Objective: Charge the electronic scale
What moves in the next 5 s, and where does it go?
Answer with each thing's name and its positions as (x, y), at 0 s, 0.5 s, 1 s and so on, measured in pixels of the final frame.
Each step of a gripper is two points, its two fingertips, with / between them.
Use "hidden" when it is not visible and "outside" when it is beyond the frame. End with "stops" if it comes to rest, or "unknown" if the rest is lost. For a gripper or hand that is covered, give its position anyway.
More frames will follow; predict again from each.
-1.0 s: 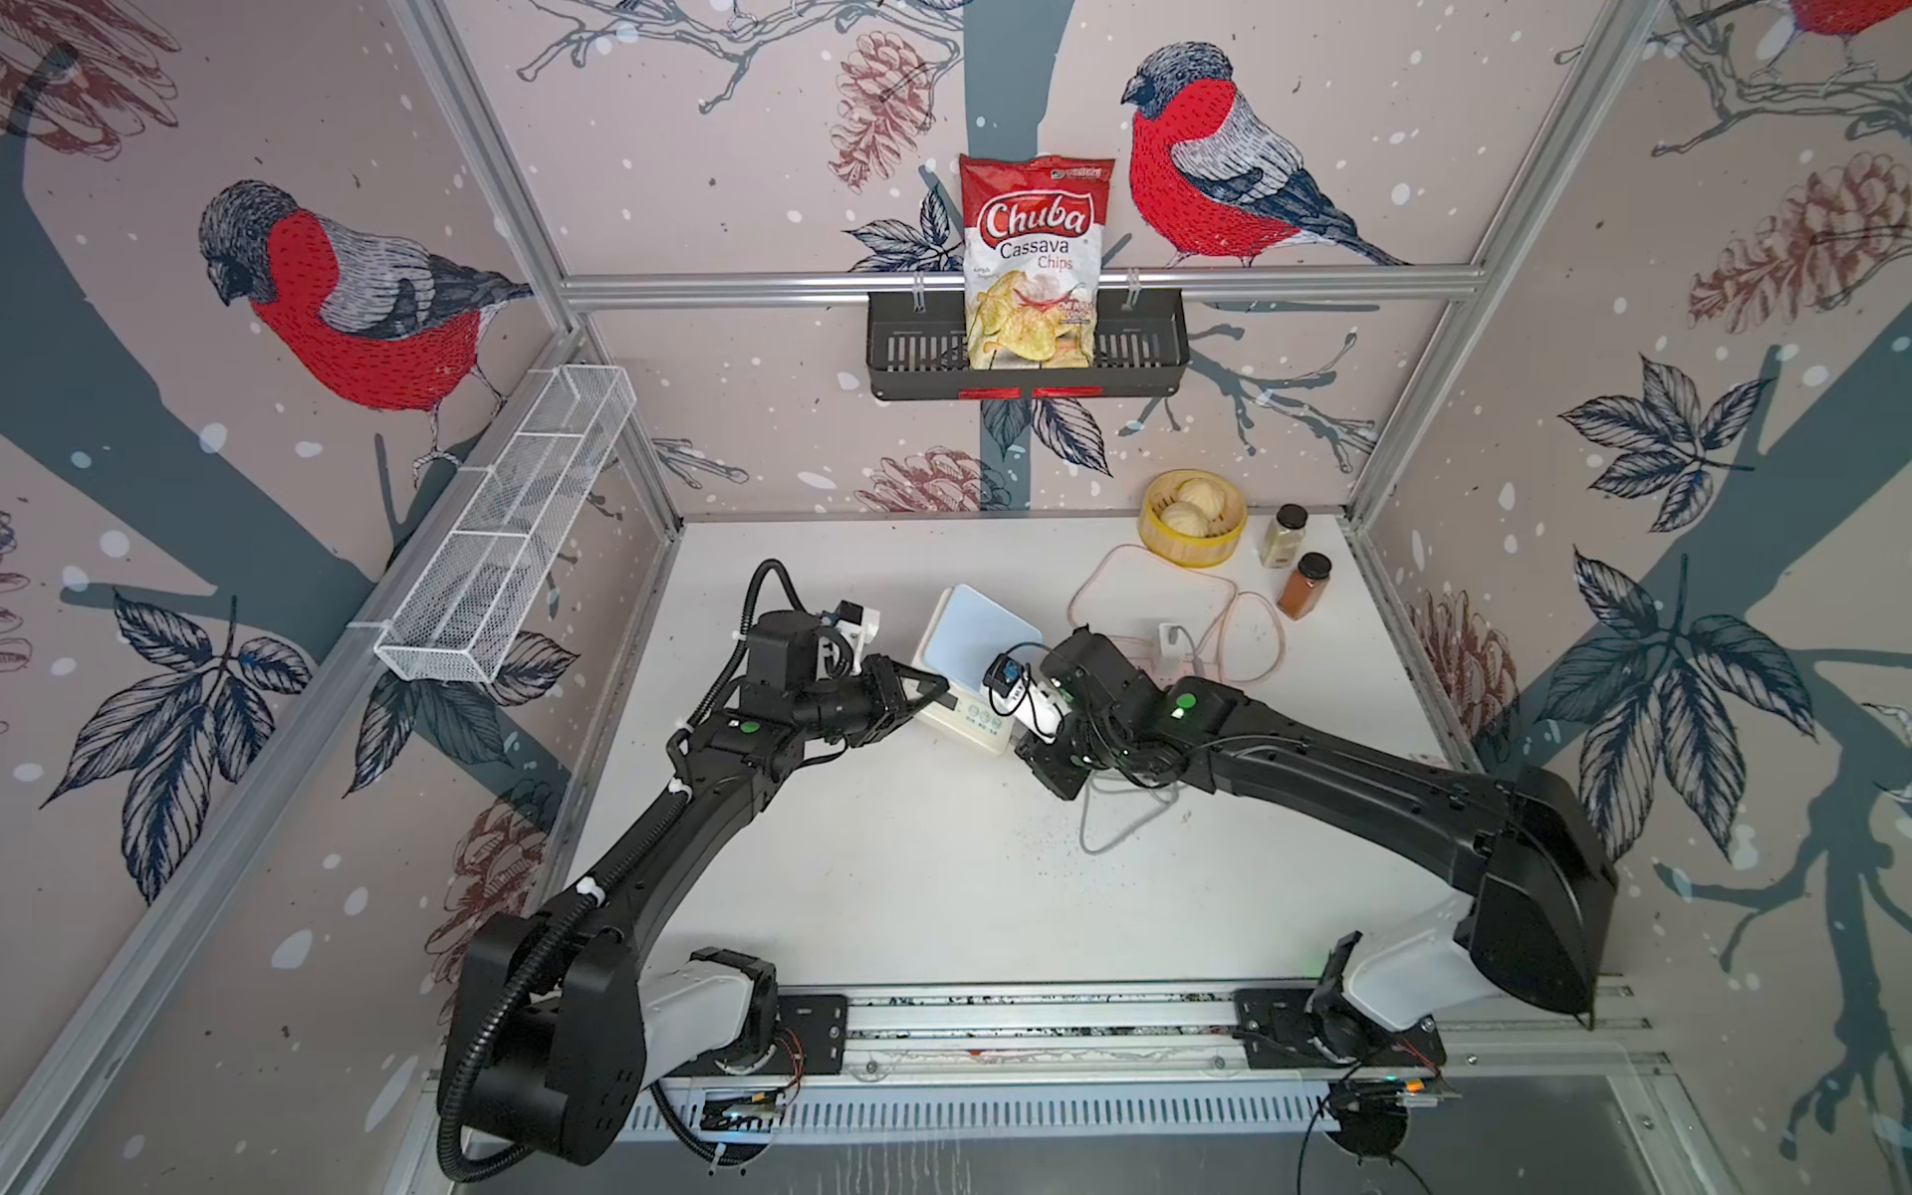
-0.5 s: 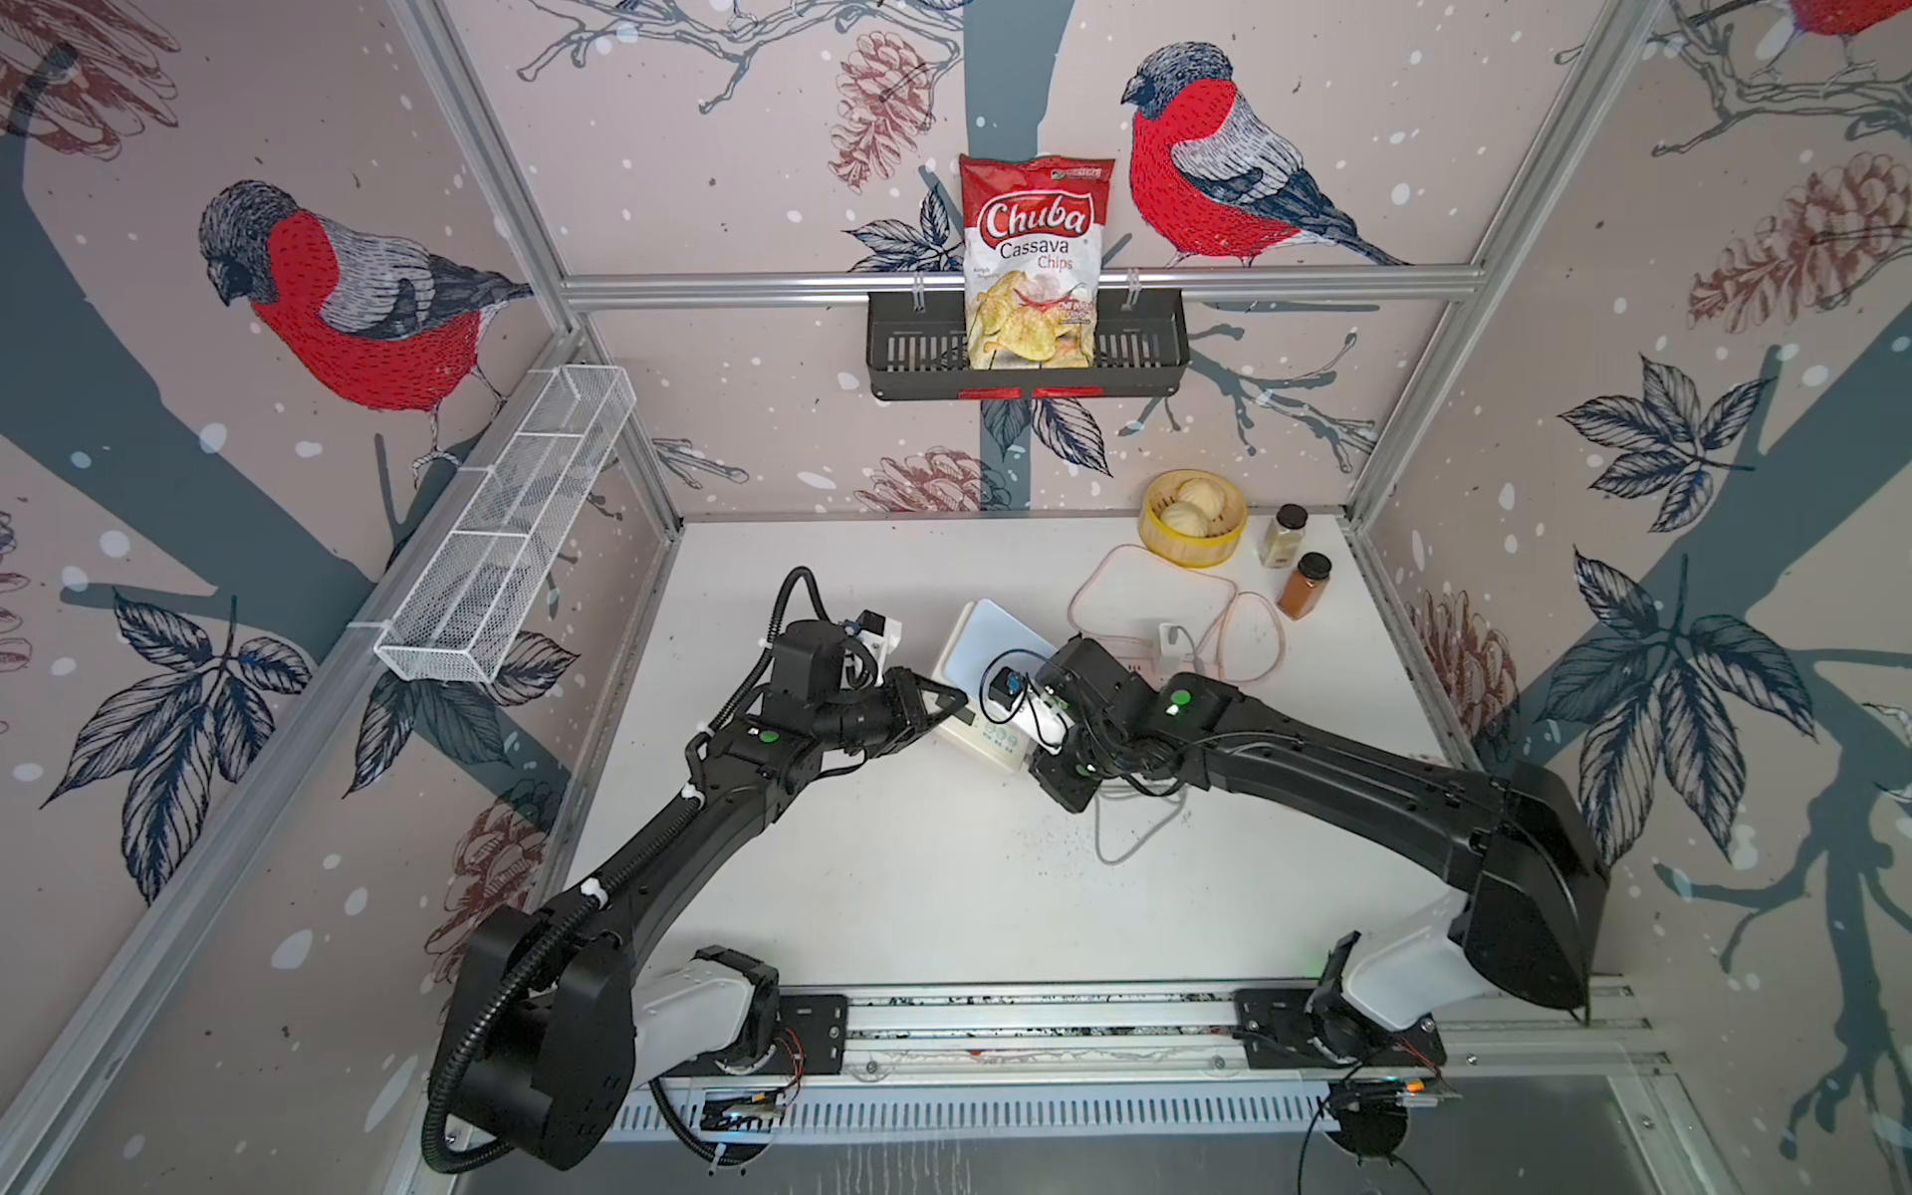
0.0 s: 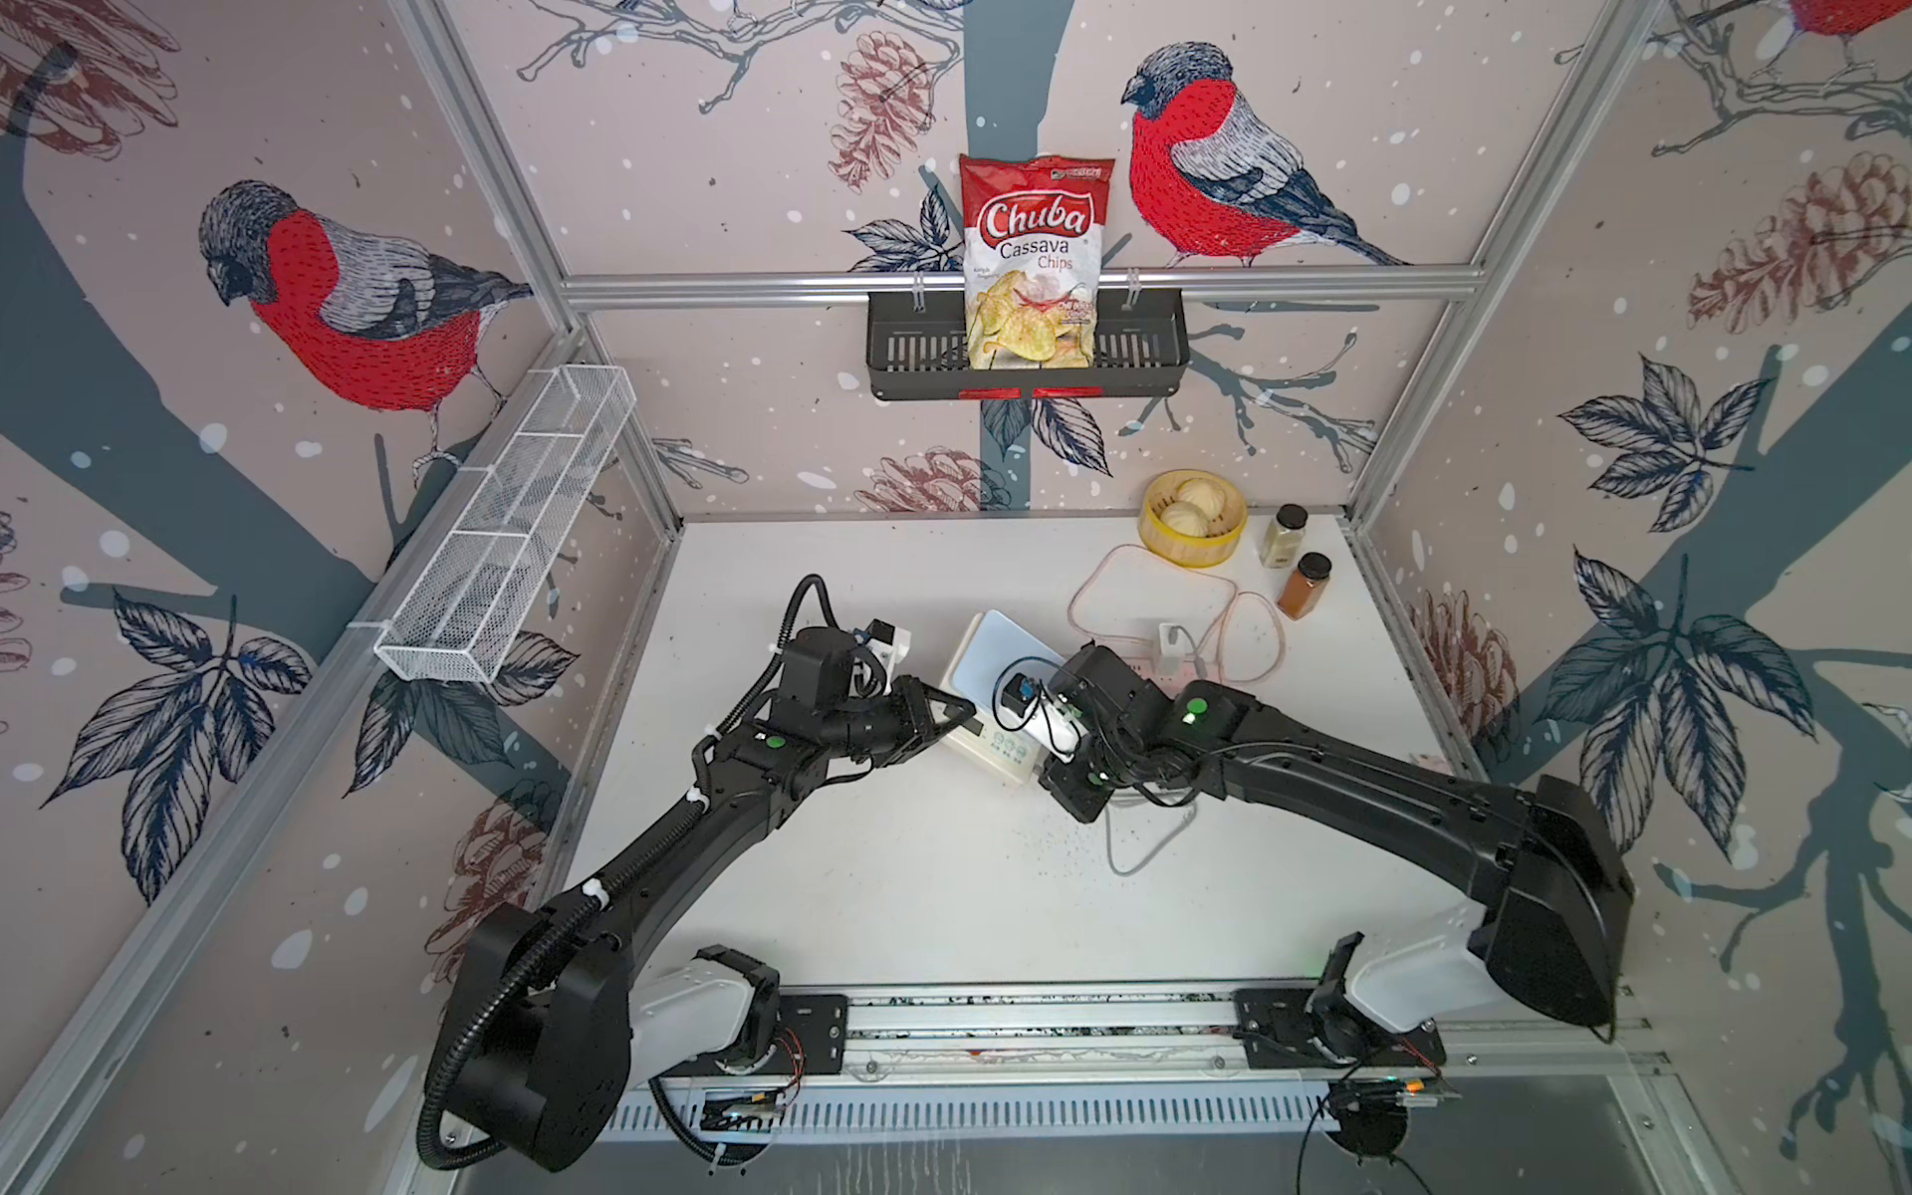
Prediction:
white electronic scale: (1001, 693) (1004, 704) (986, 701) (956, 690) (959, 678) (962, 675) (968, 669) (989, 687) (997, 714) (995, 721) (968, 708)
robot's left gripper: (967, 721)/(975, 715) (979, 741)/(987, 735) (937, 736)/(945, 730) (919, 717)/(925, 710) (921, 704)/(927, 697) (922, 701)/(928, 695) (934, 701)/(940, 696) (956, 719)/(963, 714) (967, 752)/(973, 746) (964, 756)/(970, 749) (923, 710)/(929, 704)
robot's right gripper: (1040, 780)/(1043, 776) (1050, 804)/(1052, 800) (956, 697)/(985, 662) (1013, 693)/(1049, 658) (1005, 781)/(1030, 743) (1001, 757)/(1006, 749) (1009, 753)/(1012, 749) (1030, 770)/(1032, 766) (1039, 806)/(1041, 802) (1041, 801)/(1044, 796) (949, 690)/(982, 648)

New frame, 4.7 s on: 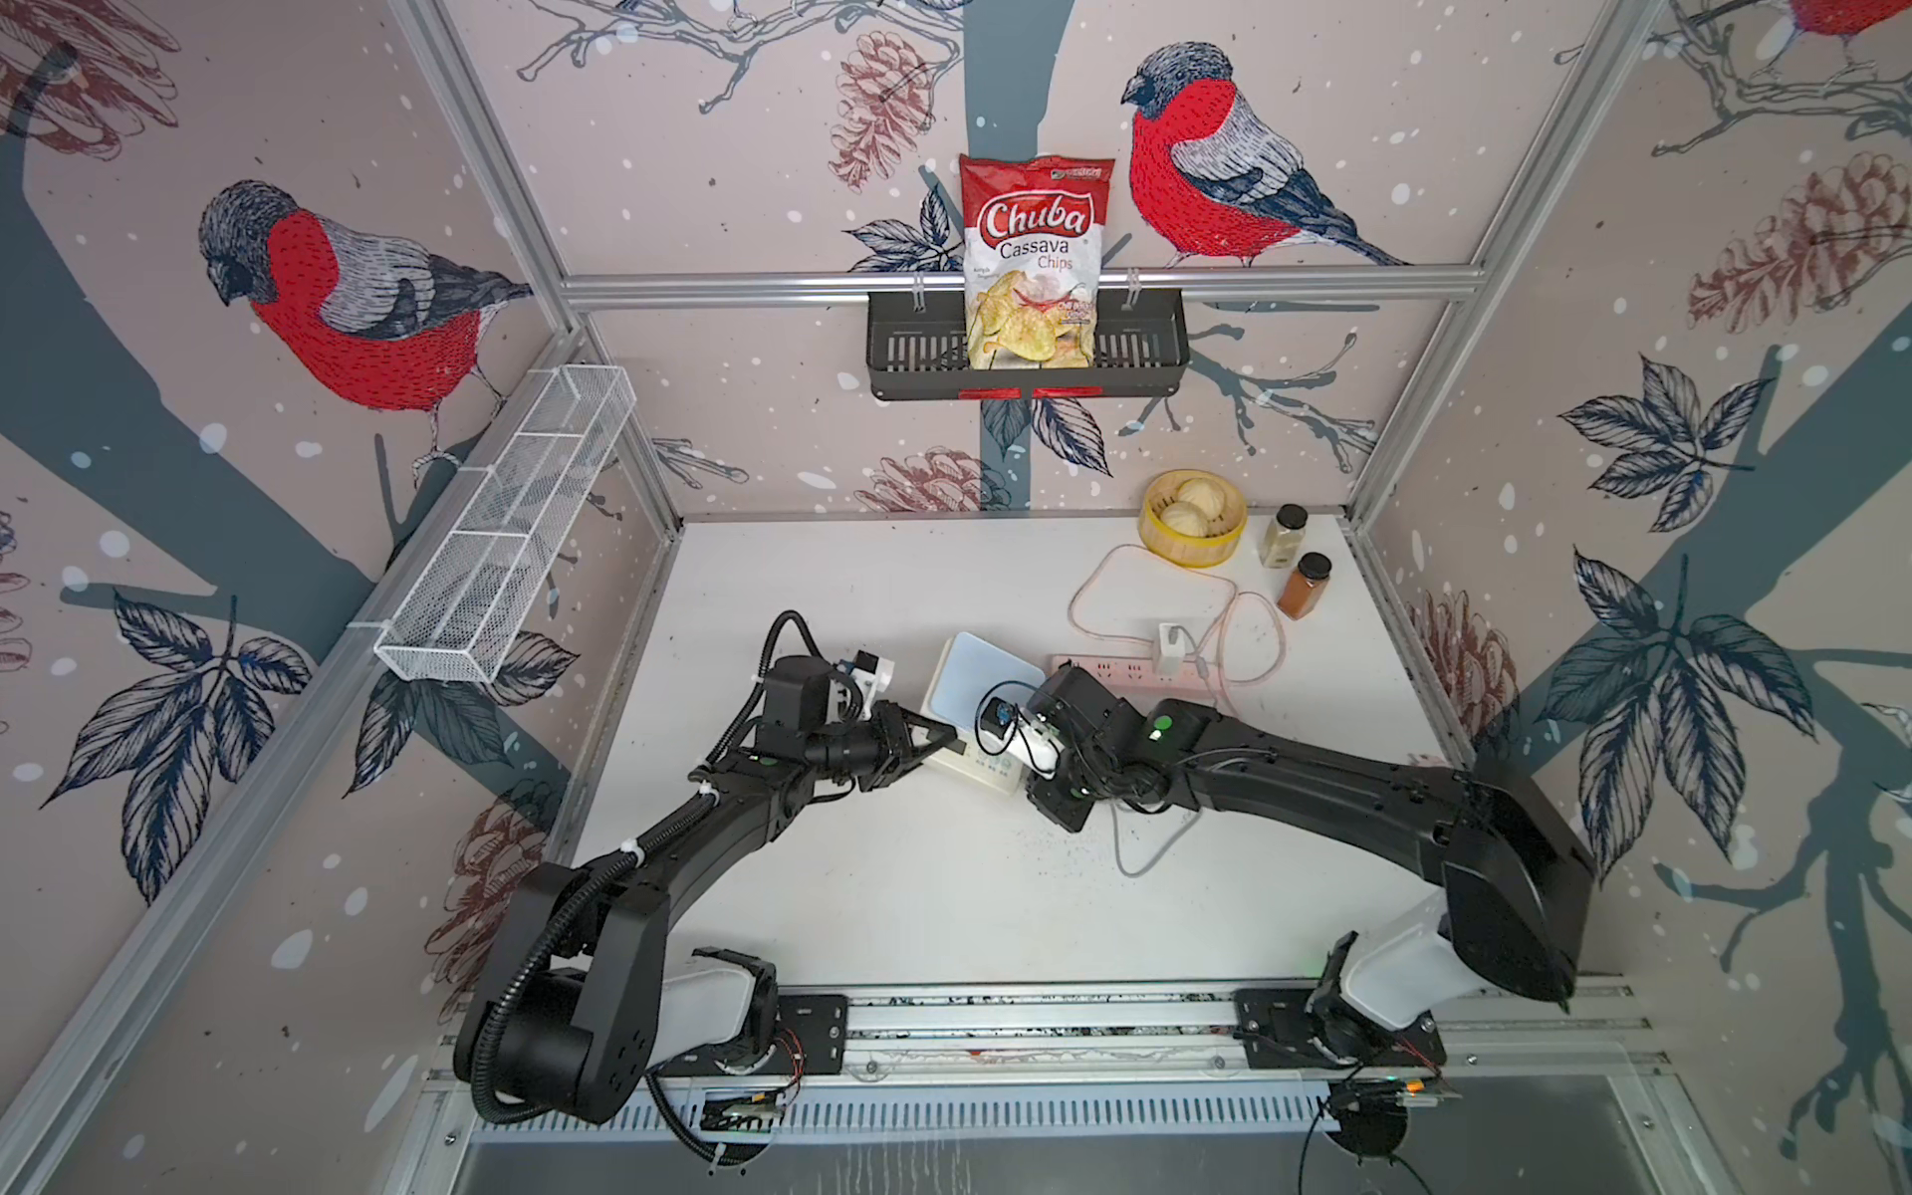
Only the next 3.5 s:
white electronic scale: (983, 711) (957, 707) (942, 701) stops
grey charging cable: (1147, 801) (1128, 784) (1117, 773) stops
robot's left gripper: (951, 744)/(957, 738) (919, 716)/(925, 711) (906, 720)/(912, 714) (867, 710)/(906, 690) (807, 669)/(865, 662) (732, 703)/(804, 701) (736, 691)/(808, 689) (755, 683)/(825, 685)
robot's right gripper: (1027, 788)/(1031, 780) (966, 684)/(1005, 641) (1006, 657)/(1055, 627) (1050, 634)/(1111, 610) (1272, 590)/(1354, 616) (1314, 679)/(1390, 712) (1287, 664)/(1361, 688) (1293, 661)/(1367, 687)

